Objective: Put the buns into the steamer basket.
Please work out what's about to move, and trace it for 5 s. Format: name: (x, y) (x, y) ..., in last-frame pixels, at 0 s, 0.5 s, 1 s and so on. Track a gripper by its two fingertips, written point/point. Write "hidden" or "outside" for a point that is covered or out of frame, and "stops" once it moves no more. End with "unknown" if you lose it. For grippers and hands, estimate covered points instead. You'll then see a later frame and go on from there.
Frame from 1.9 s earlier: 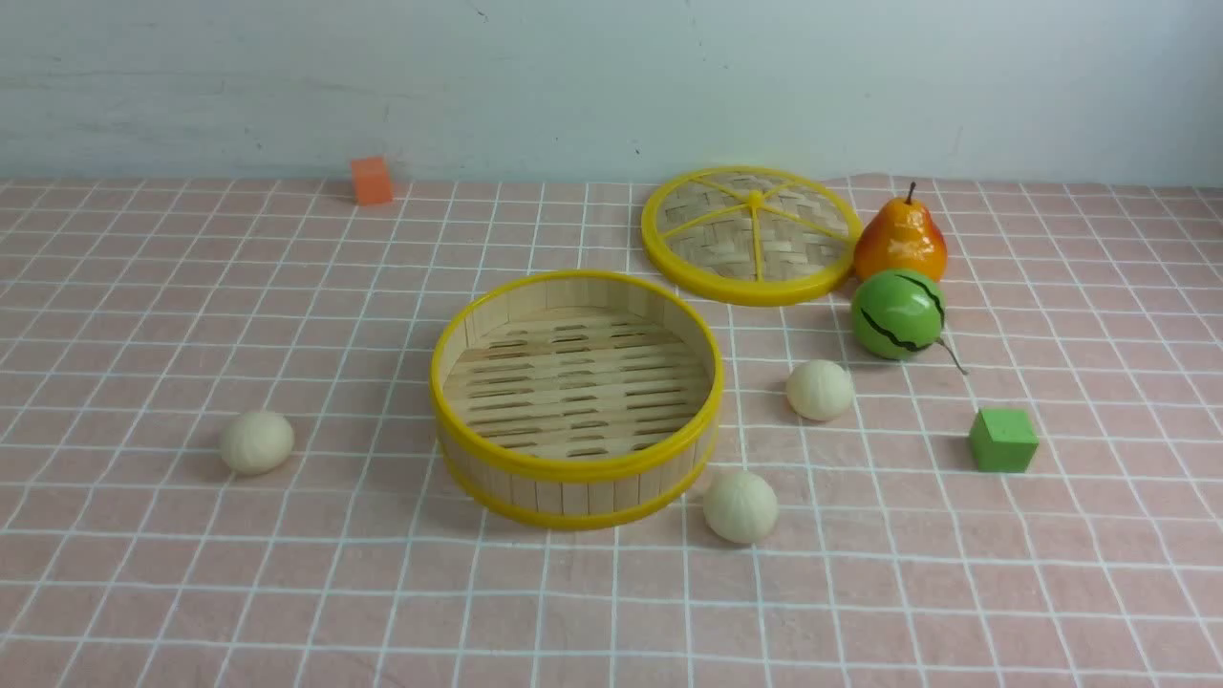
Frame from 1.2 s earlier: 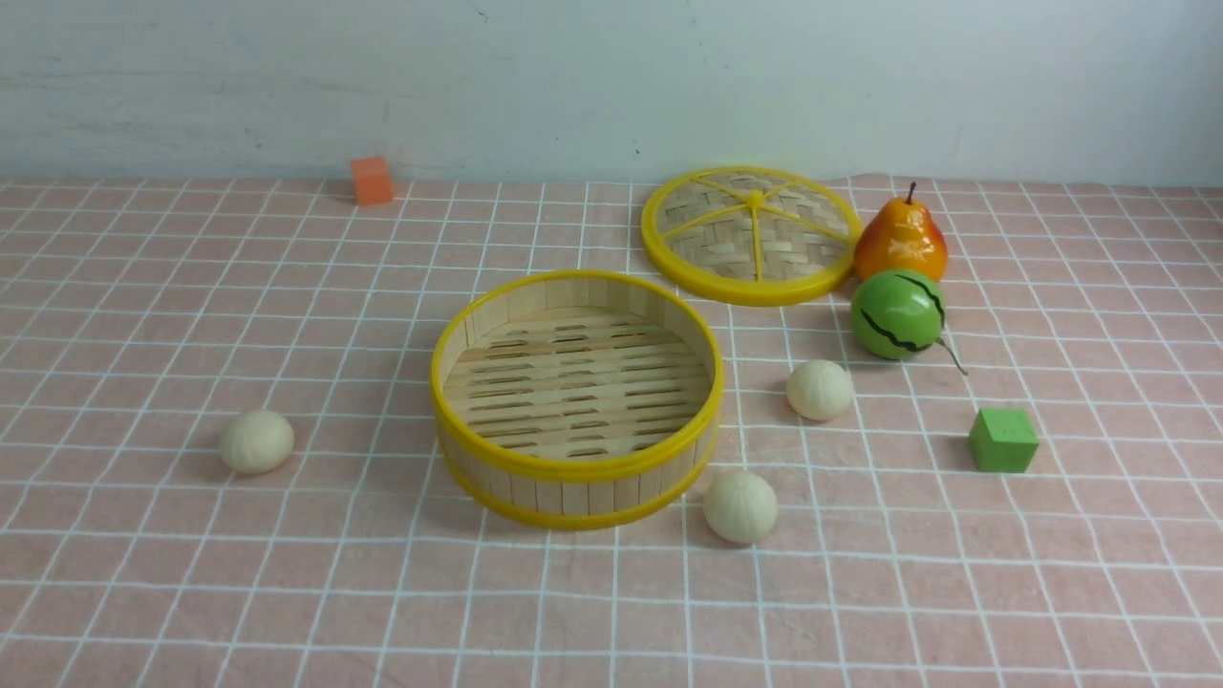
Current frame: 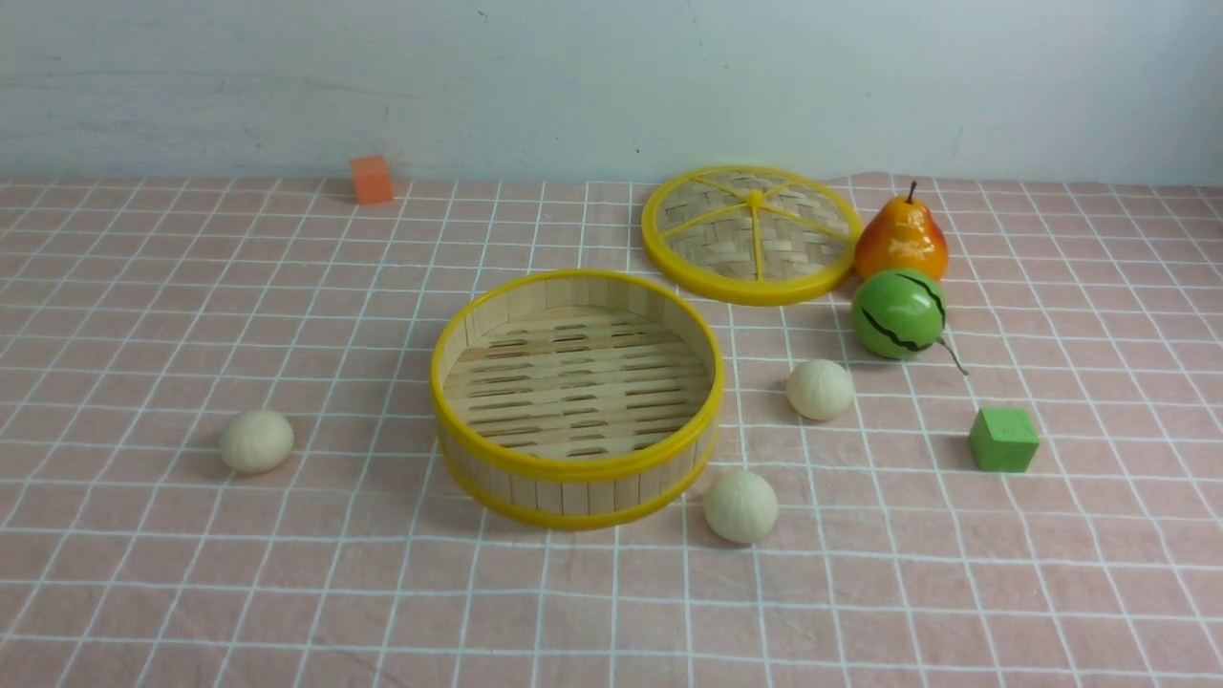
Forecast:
white bun: (256, 441) (256, 441) (256, 441) (256, 441) (257, 441) (298, 407) (459, 295) (500, 372) (505, 388) stops
robot's left gripper: outside outside (109, 319)/(109, 319) (220, 372)/(272, 363) (213, 436)/(283, 422) (265, 415)/(267, 415) (483, 313)/(485, 312) (498, 386)/(551, 383) (477, 249)/(556, 242) (315, 202)/(315, 202) (183, 636)/(183, 636)
robot's right gripper: outside outside outside (1087, 580)/(1090, 579) (1053, 576)/(1059, 574) (1044, 573)/(1051, 571) (1036, 552)/(1044, 550) (1036, 553)/(1044, 550) (1020, 562)/(1029, 559) (838, 390)/(897, 379) (803, 386)/(853, 375)

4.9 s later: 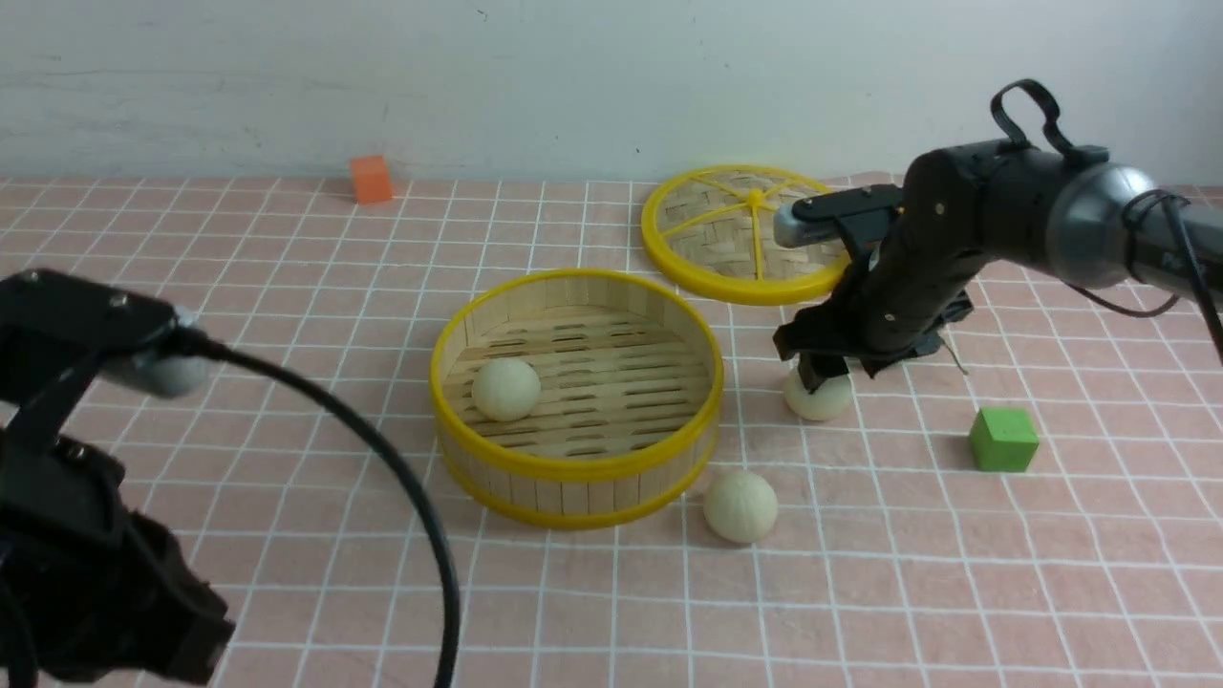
white bun: (818, 390) (824, 382) (700, 381) (577, 380) stops
white bun: (740, 506) (740, 506) (740, 506) (740, 506) (740, 506) (740, 506) (740, 506) (704, 426) (659, 348) (656, 378) (655, 386)
robot's left gripper: (209, 611)/(209, 611) (149, 579)/(149, 579) (41, 630)/(41, 630) (32, 603)/(32, 603) (34, 596)/(34, 596) (37, 585)/(37, 585) (37, 584)/(37, 584) (39, 578)/(39, 578) (42, 561)/(45, 561) stops
robot's right gripper: (805, 378)/(861, 364) (832, 369)/(836, 368) (686, 240)/(690, 239) (573, 365)/(578, 363) (547, 365)/(607, 340) (677, 328)/(742, 291) (710, 485)/(769, 447) (746, 504)/(750, 502) (631, 334)/(635, 332) (647, 392)/(659, 382) (621, 307)/(693, 258)

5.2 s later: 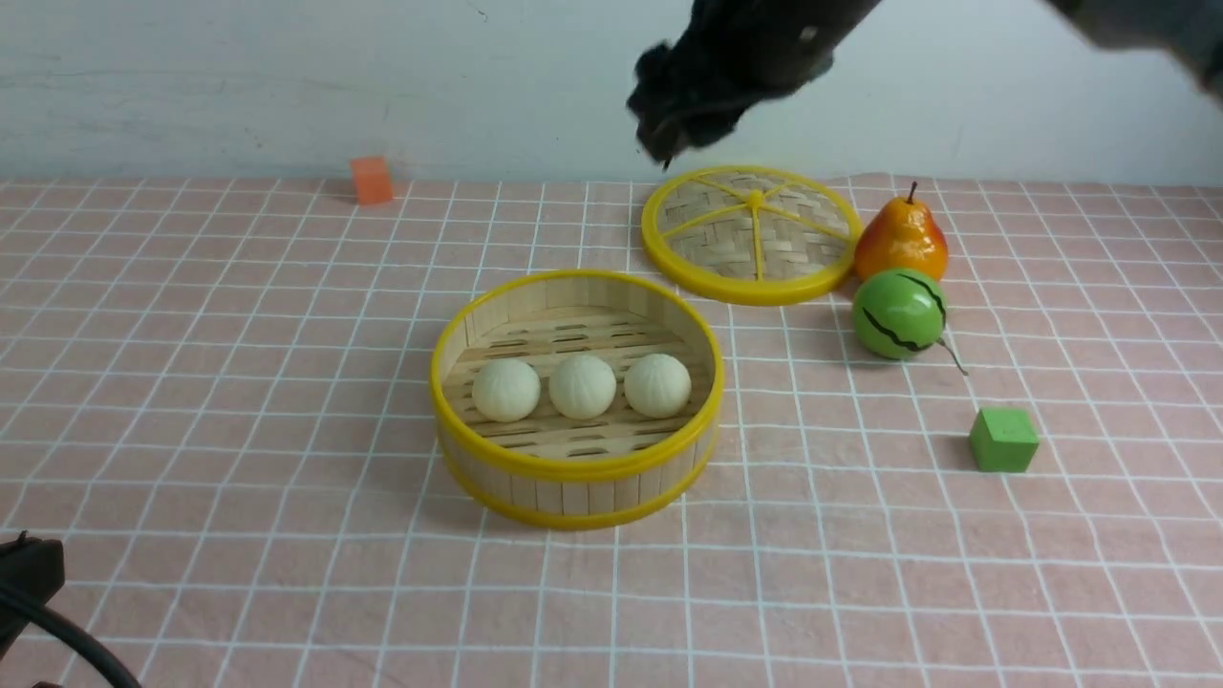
robot's left gripper: (39, 564)/(47, 565) (38, 563)/(49, 565) (36, 563)/(51, 566) (34, 566)/(51, 569) (33, 571)/(53, 575) (33, 575)/(57, 579) (33, 575)/(57, 579) outside/(9, 668) outside stops
robot's right gripper: (661, 128)/(725, 90) (1055, 46)/(1055, 46) (1029, 414)/(1030, 413) outside outside outside stops

